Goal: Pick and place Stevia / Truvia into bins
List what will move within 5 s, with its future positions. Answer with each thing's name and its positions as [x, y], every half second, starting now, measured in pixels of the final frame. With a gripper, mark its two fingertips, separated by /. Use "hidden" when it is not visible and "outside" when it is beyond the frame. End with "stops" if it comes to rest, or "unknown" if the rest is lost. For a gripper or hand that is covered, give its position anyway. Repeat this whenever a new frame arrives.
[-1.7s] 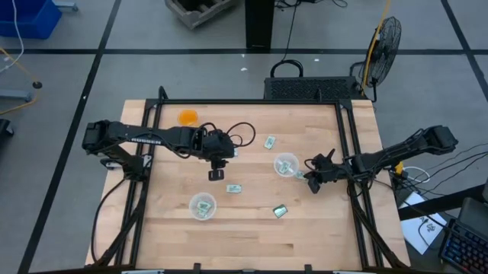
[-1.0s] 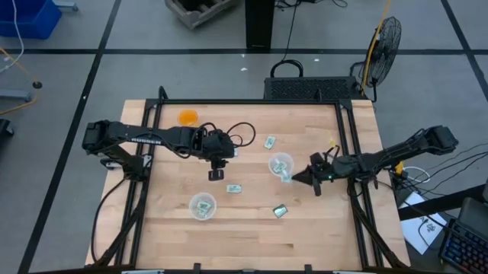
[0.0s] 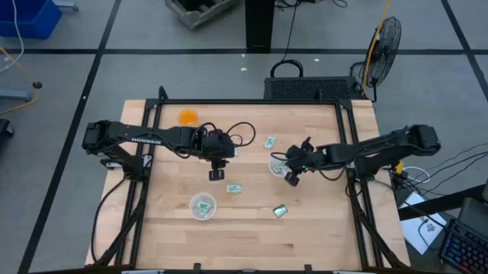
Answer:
light green sweetener packet: [233, 151] [233, 151] [233, 151] [233, 151] [233, 151] [233, 151] [234, 151] [230, 160] [216, 183] [208, 205] [209, 205]
robot's left gripper: [228, 155]/[228, 161] [228, 154]/[228, 160] [225, 141]/[227, 147] [231, 139]/[233, 144] [230, 142]/[233, 146] [233, 141]/[235, 145] [232, 145]/[234, 148] [234, 148]/[234, 149] [217, 176]/[217, 177] [208, 200]/[208, 201] [206, 201]/[206, 201]
robot's right gripper: [285, 163]/[285, 163] [284, 160]/[286, 157] [271, 156]/[272, 152] [267, 156]/[268, 151] stops

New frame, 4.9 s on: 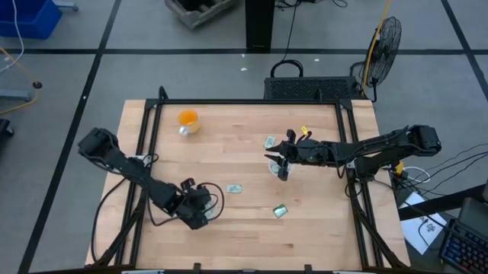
light green sweetener packet: [269, 142] [269, 142] [269, 142] [269, 142] [269, 142] [269, 142] [268, 143] [268, 143] [270, 148] [273, 156] [277, 161]
robot's left gripper: [207, 202]/[207, 202] [206, 199]/[207, 202] [207, 198]/[208, 202] [210, 179]/[211, 183] [212, 167]/[214, 171] stops
robot's right gripper: [265, 154]/[266, 149] [265, 154]/[266, 149] [267, 148]/[269, 144] [272, 132]/[276, 125] [274, 134]/[279, 129] [271, 139]/[275, 134] [269, 139]/[273, 134] [269, 138]/[270, 137] [269, 136]/[269, 136] [270, 146]/[270, 146] [286, 164]/[286, 164]

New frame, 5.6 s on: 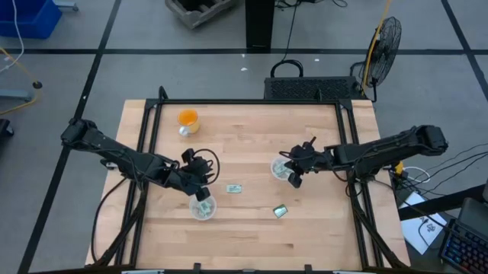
robot's left gripper: [213, 169]/[214, 173] [219, 173]/[220, 177] [226, 181]/[228, 184] [226, 182]/[228, 185] [222, 183]/[225, 185] [227, 189]/[229, 191] [229, 188]/[232, 190] [233, 188]/[235, 190] [233, 186]/[235, 189] [233, 190]/[233, 194] [234, 190]/[234, 193]

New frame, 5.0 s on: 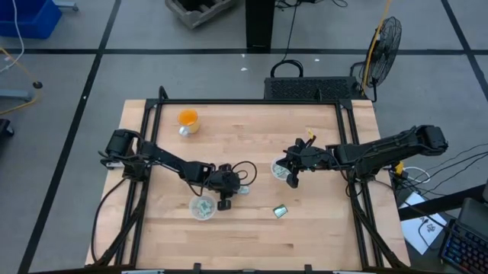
light green sweetener packet: [242, 190] [237, 186] [215, 199] [203, 207] [205, 205] [205, 205] hidden hidden hidden hidden hidden
robot's left gripper: [234, 190]/[234, 193] [234, 189]/[234, 189] [208, 203]/[208, 203] [198, 210]/[198, 211] [200, 207]/[200, 208] [202, 206]/[204, 210] [212, 201]/[213, 205] [221, 199]/[222, 203] stops
robot's right gripper: [276, 162]/[276, 162] [276, 162]/[276, 162] [277, 163]/[277, 163] [276, 162]/[276, 162] [276, 162]/[276, 162] [276, 162]/[276, 162] [275, 179]/[275, 176] [278, 213]/[276, 204] [279, 217]/[276, 209] [275, 215]/[272, 208] [273, 217]/[270, 209]

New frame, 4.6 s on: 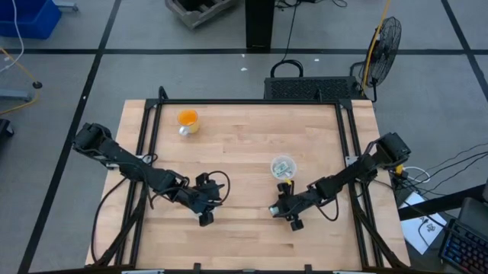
dark green and white packet: [275, 210] [274, 210] [272, 210] [272, 210] [274, 182] [277, 165] [276, 163] [277, 165] stops
robot's left gripper: [222, 200]/[222, 204] [222, 200]/[222, 204] [222, 200]/[222, 204] [222, 200]/[222, 204] [221, 200]/[222, 204] [222, 200]/[222, 204] [222, 200]/[222, 204] [222, 199]/[222, 203] [209, 184]/[209, 188] [177, 154]/[178, 157] [183, 155]/[184, 159]
robot's right gripper: [275, 216]/[272, 208] [273, 217]/[270, 209] [270, 217]/[268, 209] [269, 212]/[268, 210] [269, 185]/[269, 182] [279, 159]/[279, 157] [279, 166]/[279, 162] [278, 167]/[279, 162] [299, 158]/[299, 153] [312, 160]/[312, 155] [321, 160]/[320, 154]

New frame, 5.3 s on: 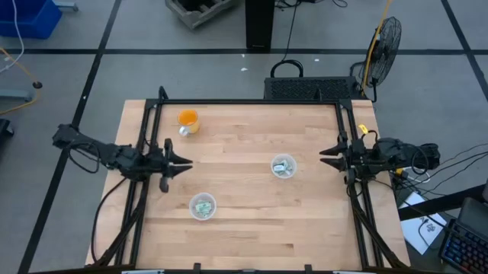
robot's left gripper: [193, 163]/[193, 168] [182, 146]/[183, 150] [179, 147]/[179, 151] [189, 158]/[189, 163] [188, 154]/[188, 158] stops
robot's right gripper: [322, 158]/[322, 153] [321, 159]/[321, 154] [318, 161]/[317, 156] [315, 162]/[314, 157] [315, 161]/[315, 156] [309, 166]/[309, 162] stops

